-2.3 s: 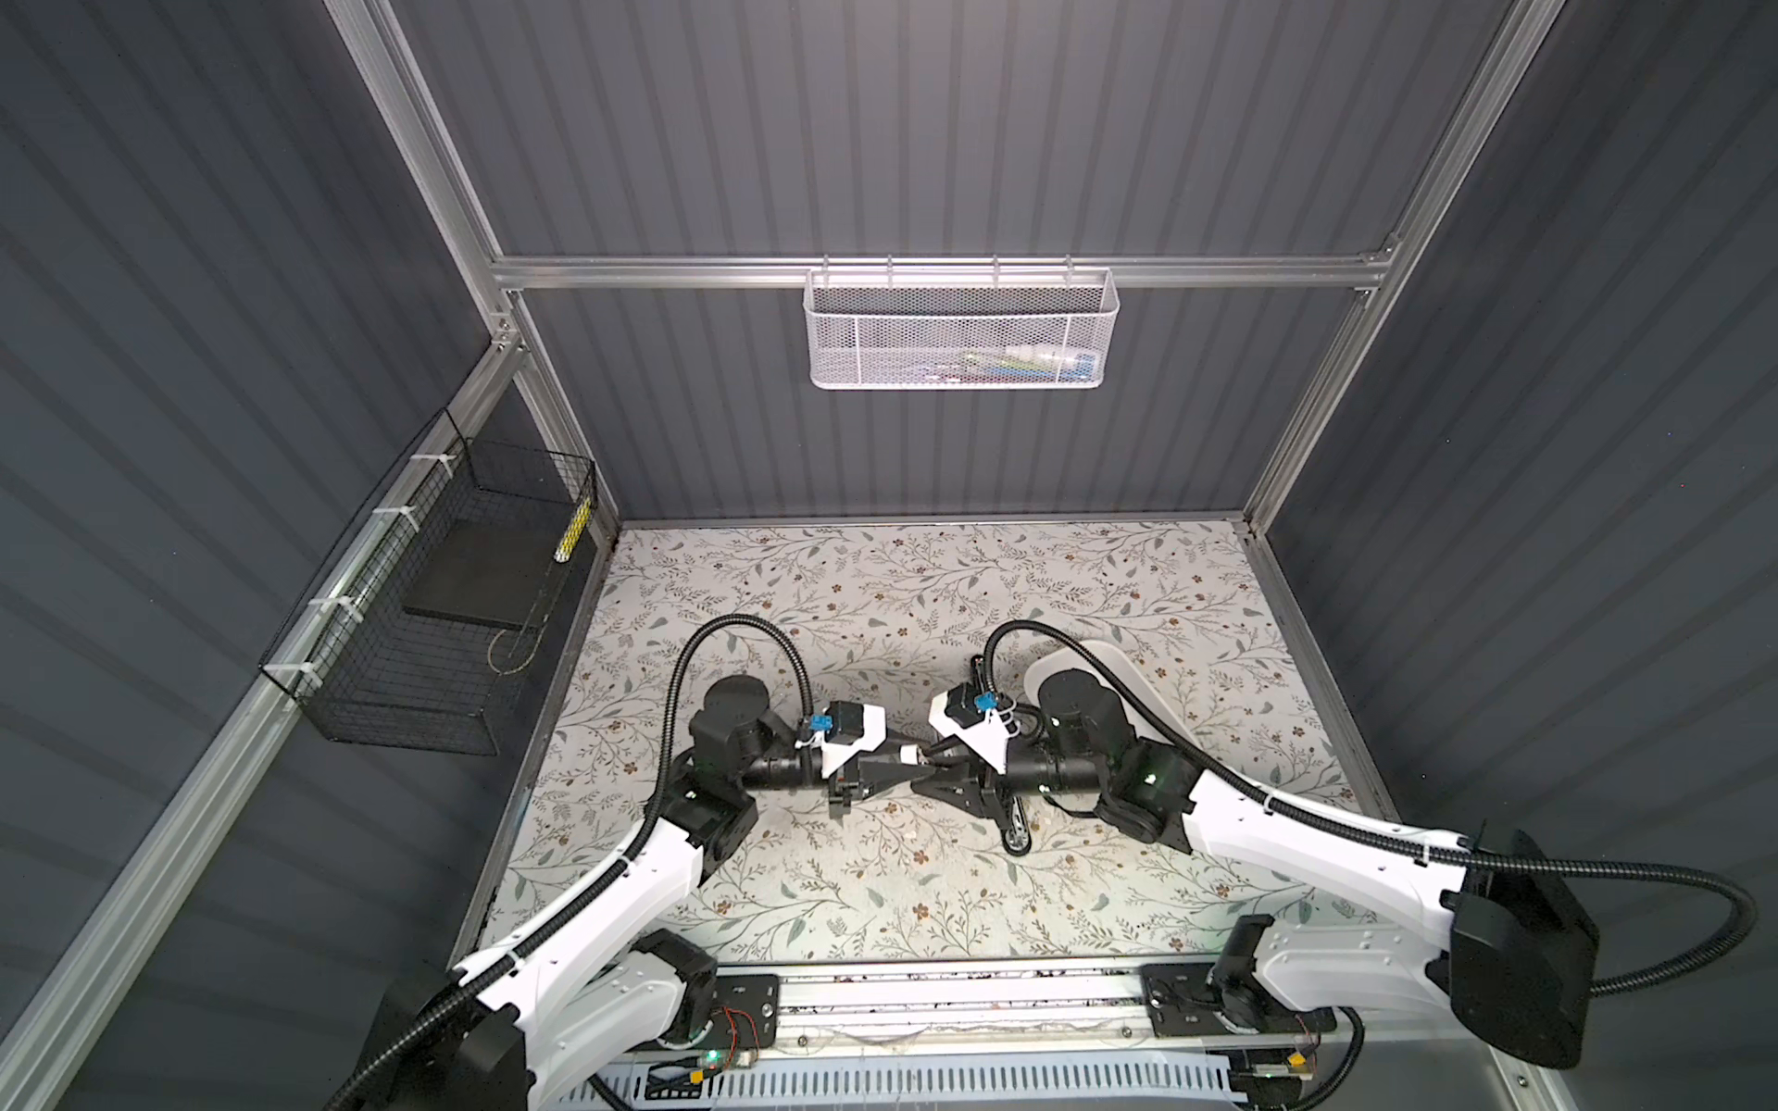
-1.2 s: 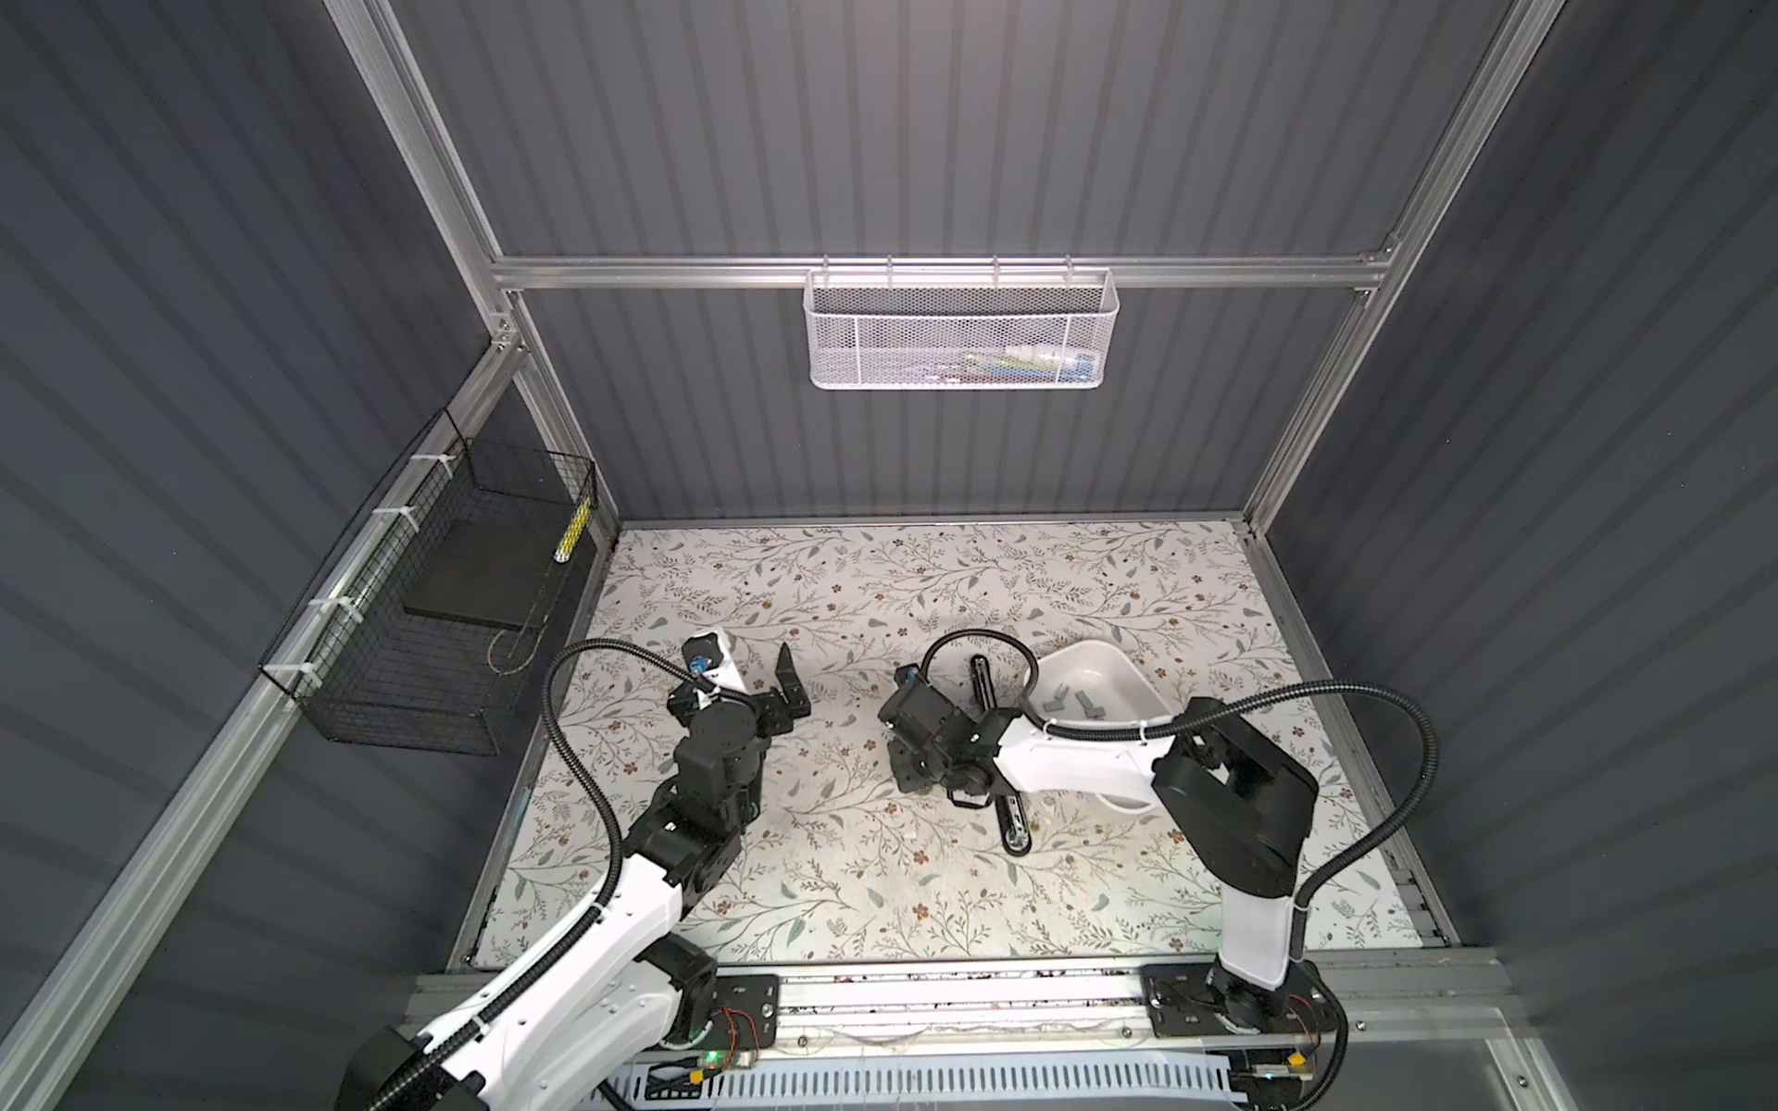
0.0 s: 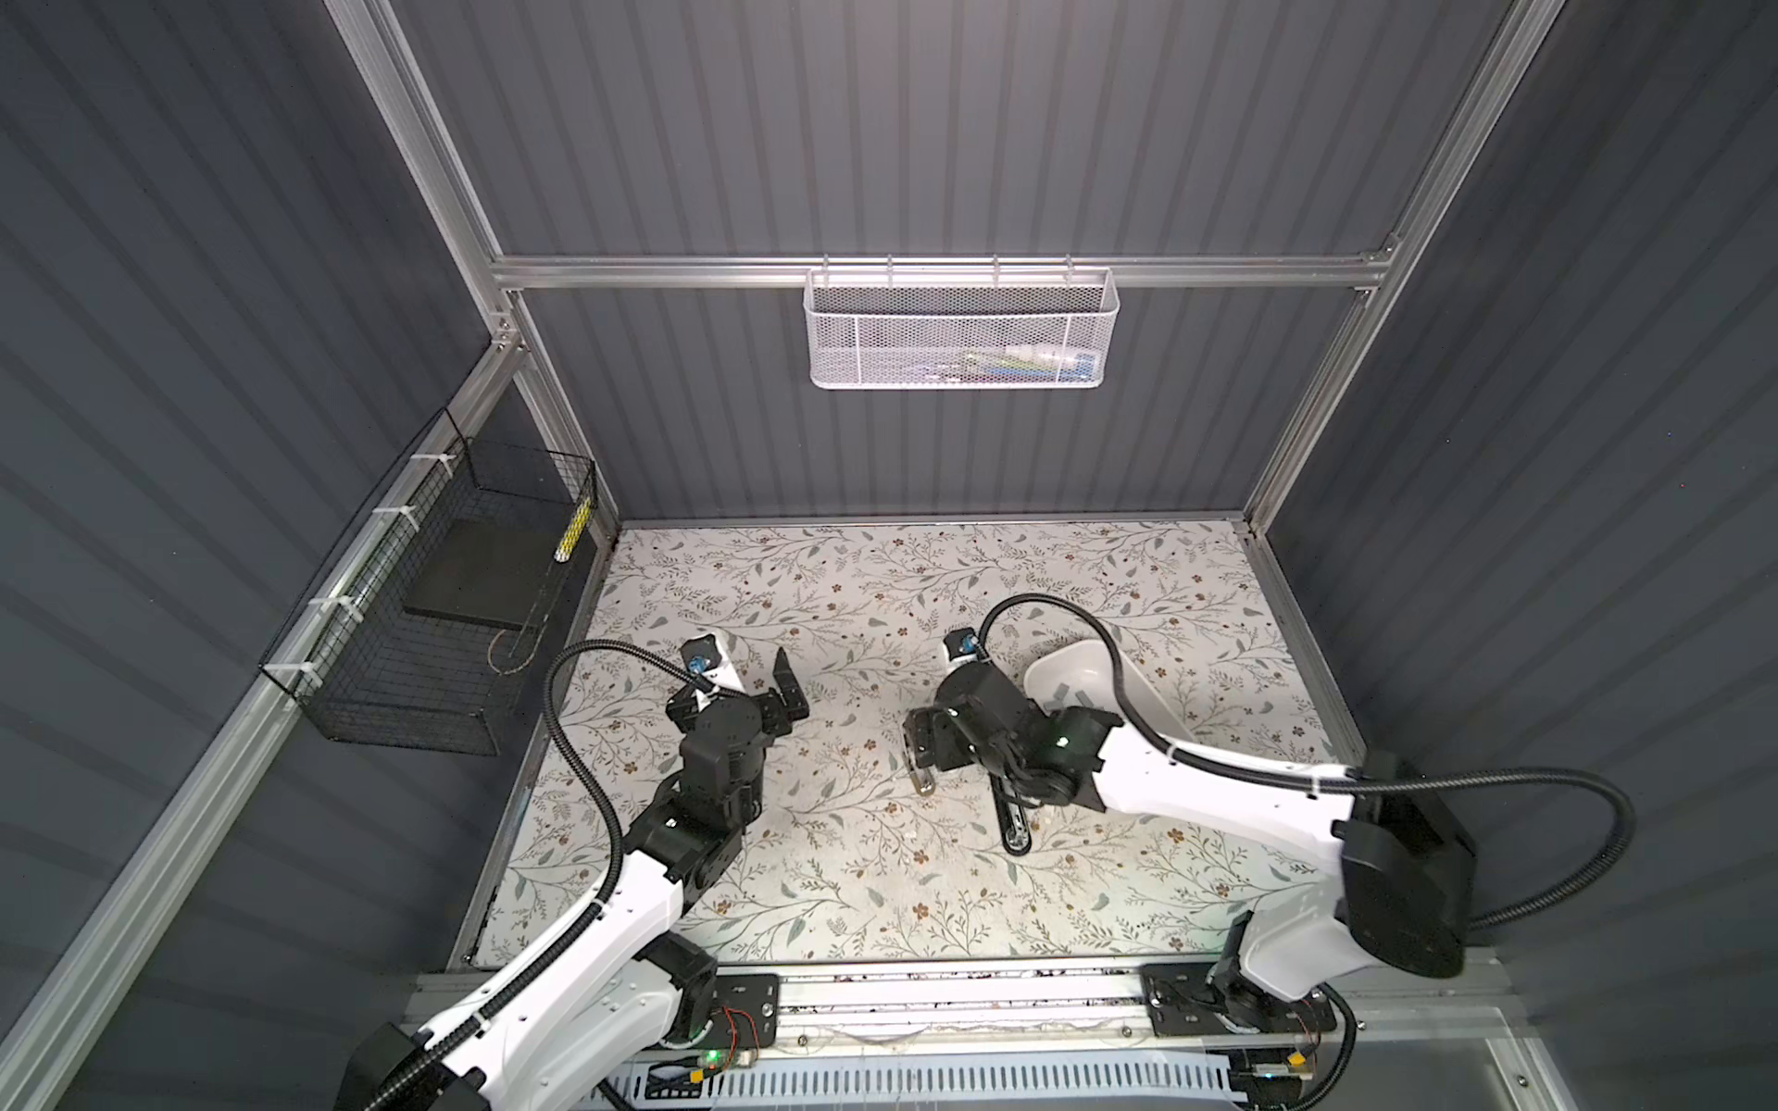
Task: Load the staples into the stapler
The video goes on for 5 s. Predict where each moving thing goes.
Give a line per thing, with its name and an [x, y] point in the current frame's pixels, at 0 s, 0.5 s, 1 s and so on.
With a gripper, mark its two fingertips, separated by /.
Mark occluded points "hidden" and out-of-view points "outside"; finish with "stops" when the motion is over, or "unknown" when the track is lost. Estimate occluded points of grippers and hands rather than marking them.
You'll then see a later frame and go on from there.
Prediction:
robot's left gripper: [706, 673]/[781, 653] [753, 670]/[825, 663] [773, 674]/[844, 685] [775, 663]/[846, 676] stops
robot's right gripper: [908, 723]/[969, 707] [1032, 675]/[1084, 673] [1114, 710]/[1124, 713] [1103, 766]/[1104, 766] [1077, 773]/[1078, 774] [1077, 721]/[1091, 725] [1084, 682]/[1112, 686] [1077, 689]/[1105, 693] [1074, 695]/[1102, 698] [1071, 695]/[1098, 698] [1082, 674]/[1108, 678]

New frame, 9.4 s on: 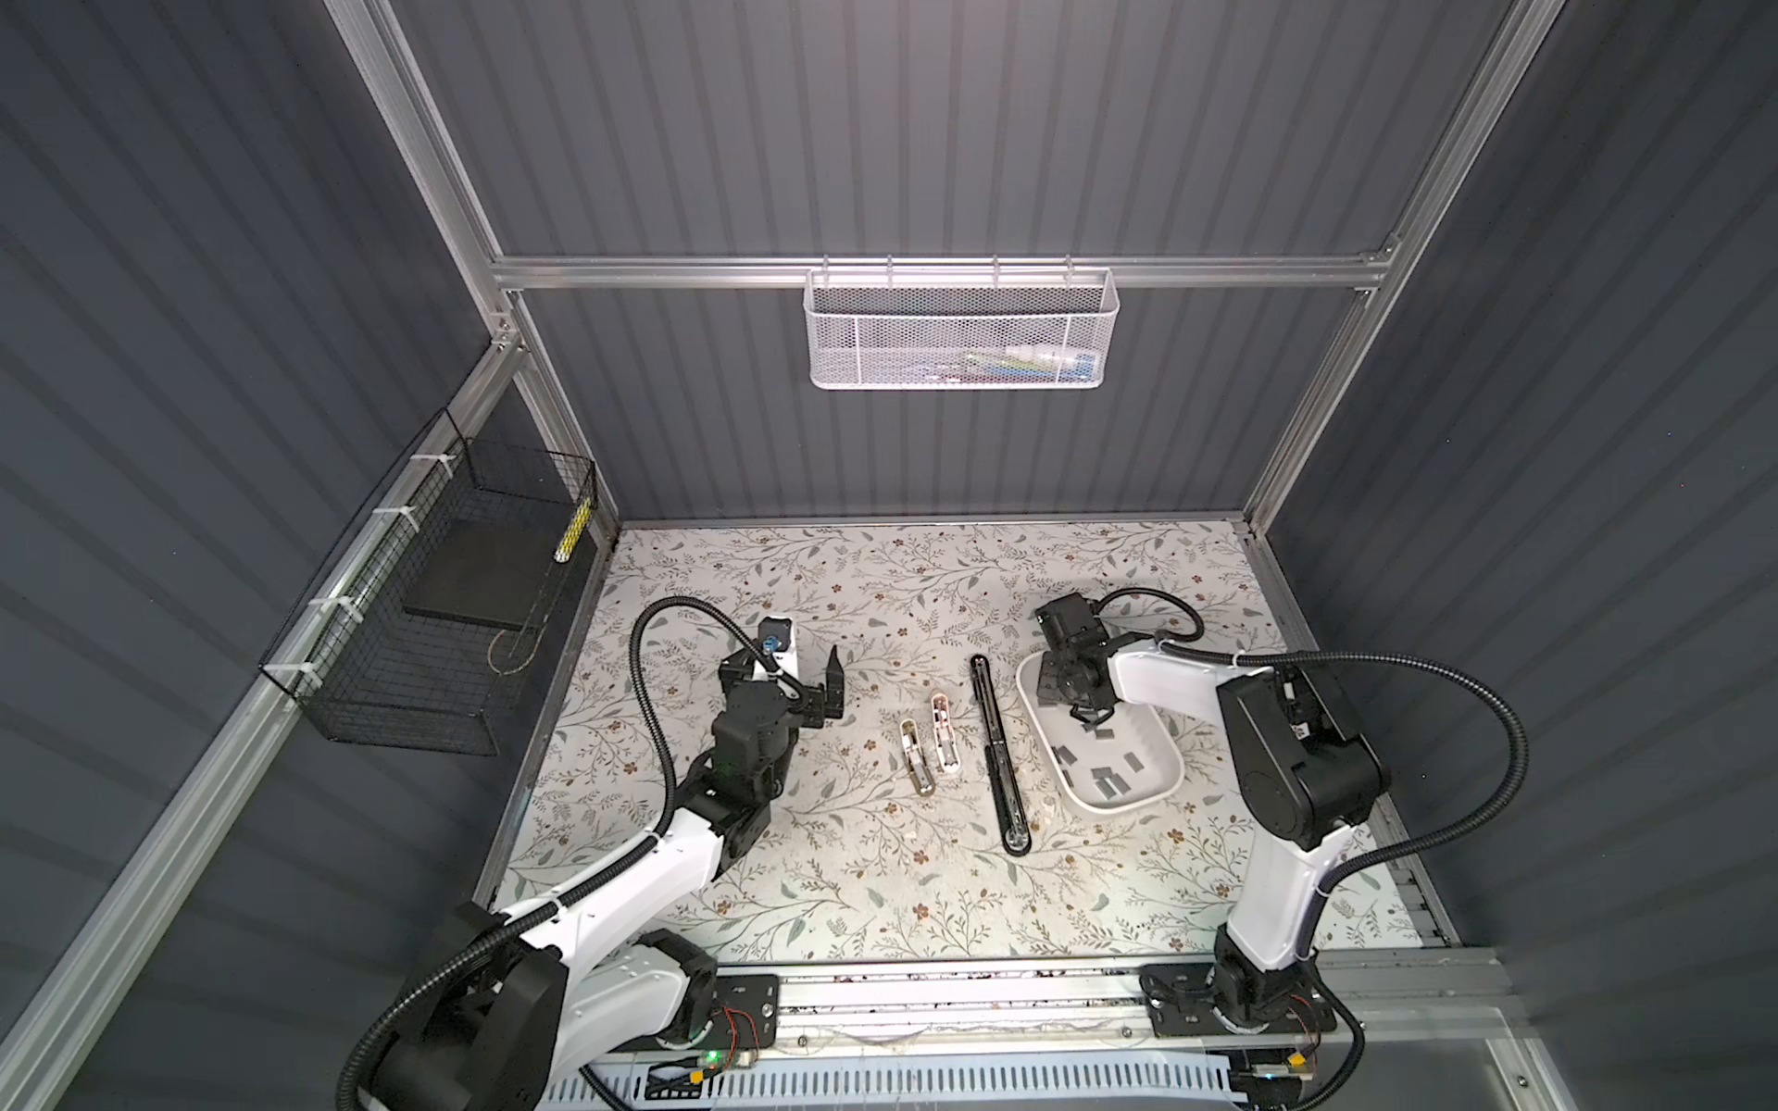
robot's left gripper: [758, 642]/[832, 649] [764, 655]/[837, 665] [745, 718]/[818, 722] [750, 760]/[820, 755] [765, 756]/[832, 755] stops
robot's right gripper: [1062, 684]/[1071, 686] [1072, 683]/[1079, 685] [1075, 673]/[1083, 673] [1051, 725]/[1058, 724] [1024, 774]/[1031, 772] [1021, 777]/[1027, 776] [1009, 778]/[1016, 777] stops

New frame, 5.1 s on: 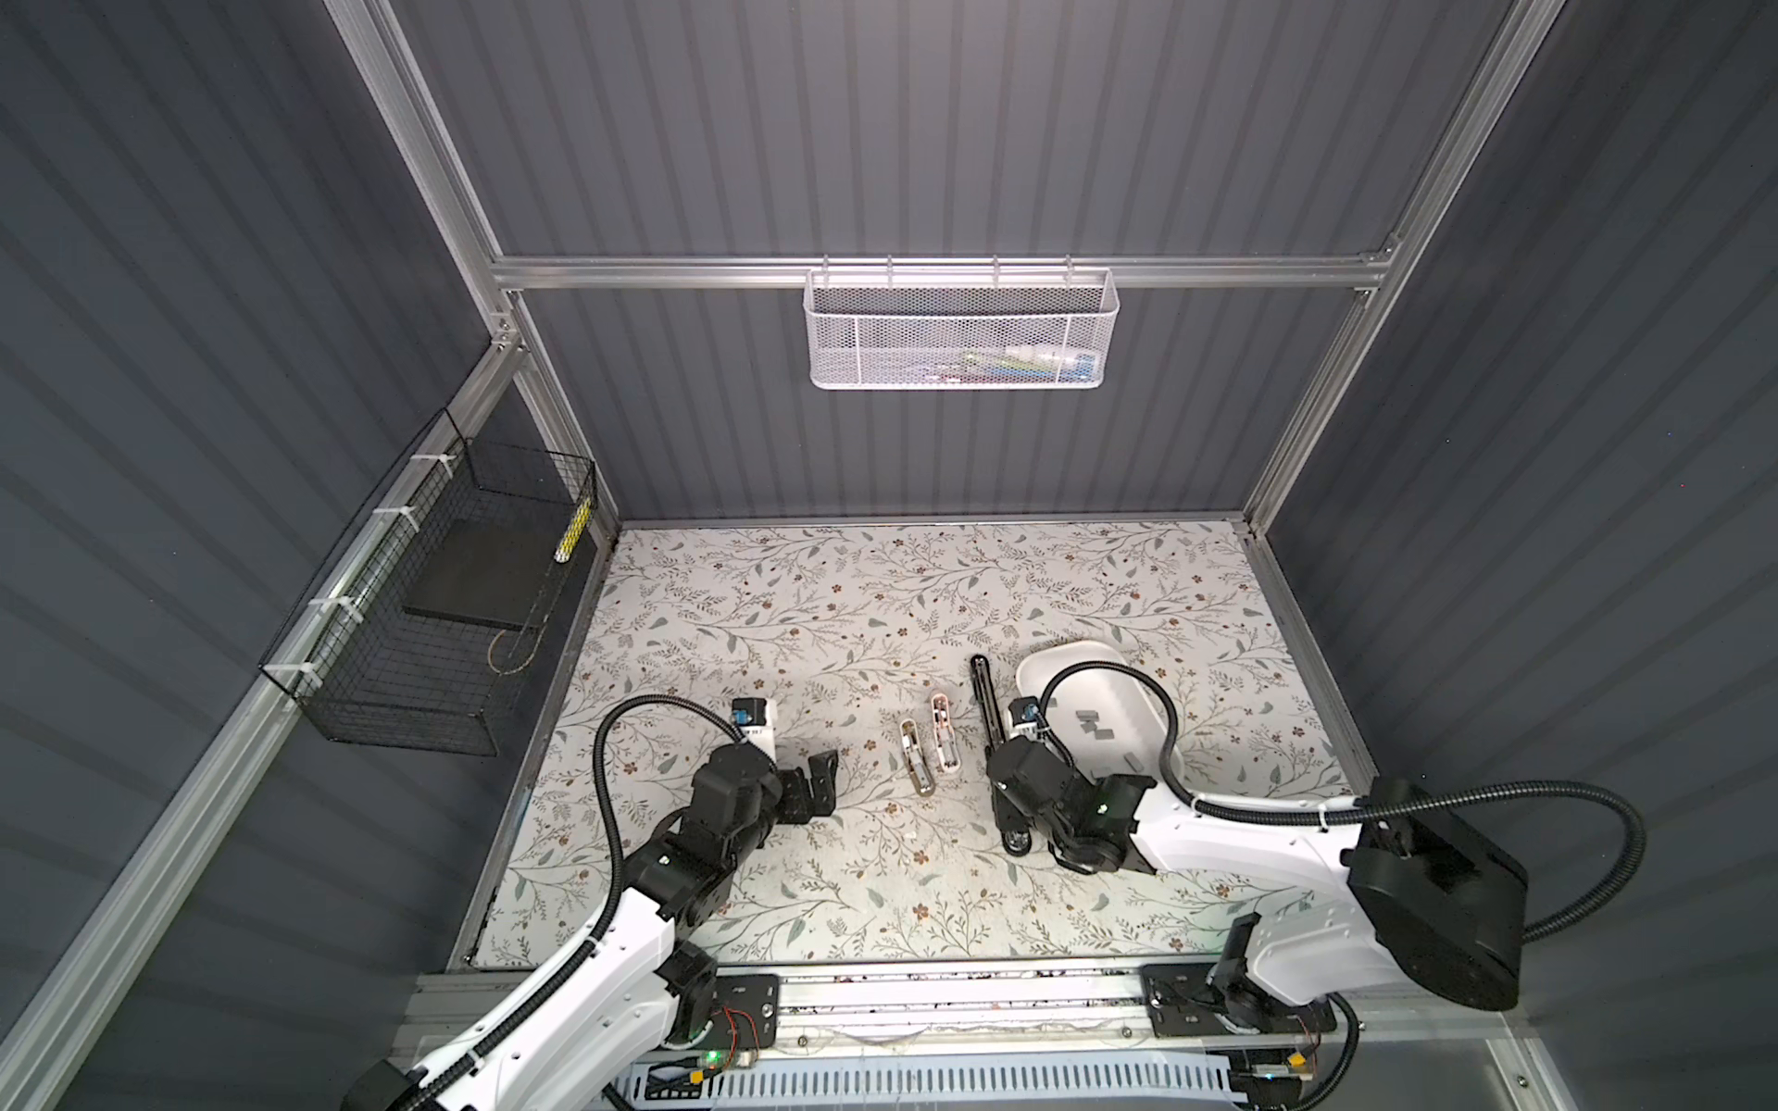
robot's left gripper: [768, 757]/[834, 756] [768, 757]/[834, 756] [768, 757]/[834, 756] [768, 757]/[834, 756] [768, 757]/[834, 755] [770, 756]/[836, 756] [770, 757]/[836, 757] [785, 664]/[854, 672] [814, 643]/[878, 660] [796, 604]/[857, 616] [797, 607]/[856, 615]
robot's right gripper: [1004, 776]/[1011, 775] [1004, 775]/[1011, 774] [1008, 780]/[1015, 779] [1009, 783]/[1015, 782] [1010, 791]/[1017, 790] [1012, 797]/[1021, 795] [1009, 789]/[1038, 785] [1056, 703]/[1131, 711] [1080, 695]/[1119, 702] [1058, 679]/[1084, 684] [1042, 694]/[1074, 698]

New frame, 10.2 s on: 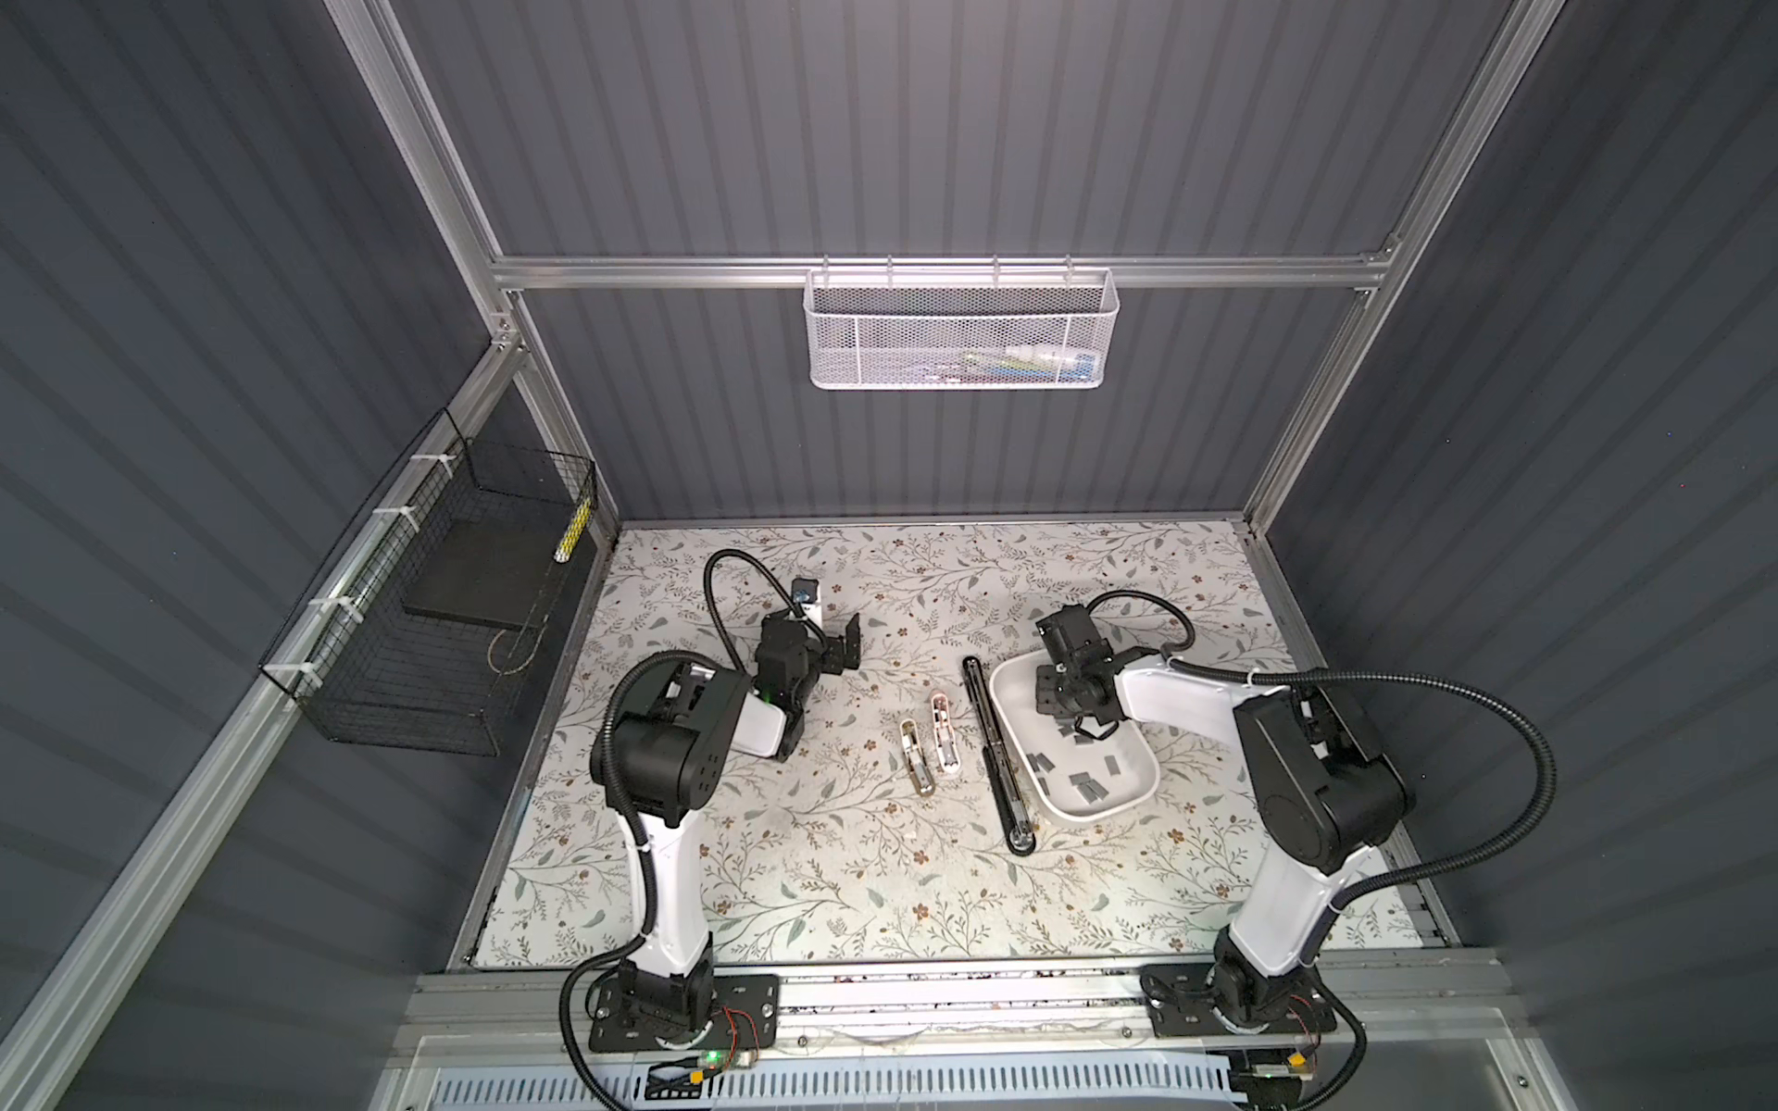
robot's left gripper: [797, 608]/[857, 616] [798, 608]/[857, 616] [798, 609]/[857, 617] [794, 620]/[853, 628] [778, 631]/[841, 635] [771, 716]/[832, 717] [767, 724]/[826, 729] stops
robot's right gripper: [1049, 692]/[1072, 692] [1055, 696]/[1069, 697] [1055, 696]/[1069, 697] [1057, 693]/[1065, 694] [1061, 666]/[1068, 666] [1059, 685]/[1067, 685] [981, 721]/[988, 720] [939, 719]/[946, 717] [940, 736]/[947, 734] stops

